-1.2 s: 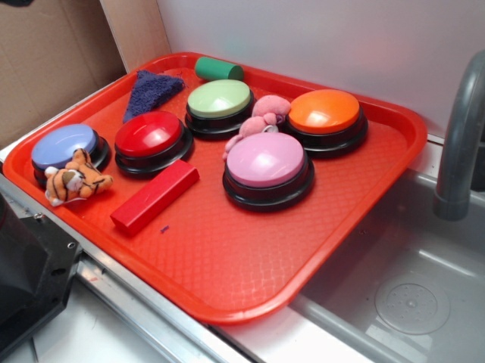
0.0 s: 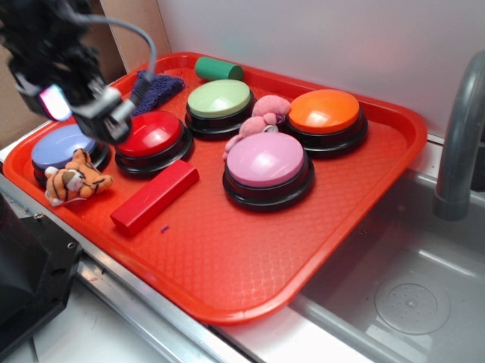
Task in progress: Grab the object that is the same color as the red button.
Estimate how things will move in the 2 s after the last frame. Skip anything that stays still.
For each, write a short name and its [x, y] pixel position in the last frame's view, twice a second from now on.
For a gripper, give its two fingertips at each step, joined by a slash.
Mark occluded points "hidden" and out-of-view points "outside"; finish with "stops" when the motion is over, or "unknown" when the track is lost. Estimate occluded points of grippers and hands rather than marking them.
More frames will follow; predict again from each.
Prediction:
red rectangular block: [155, 197] [155, 197] [156, 197] [155, 192] [143, 157]
robot's right gripper: [69, 117]/[115, 133] [114, 174]/[158, 191] [130, 197]/[174, 217] [143, 204]/[179, 220] [128, 181]/[163, 196]

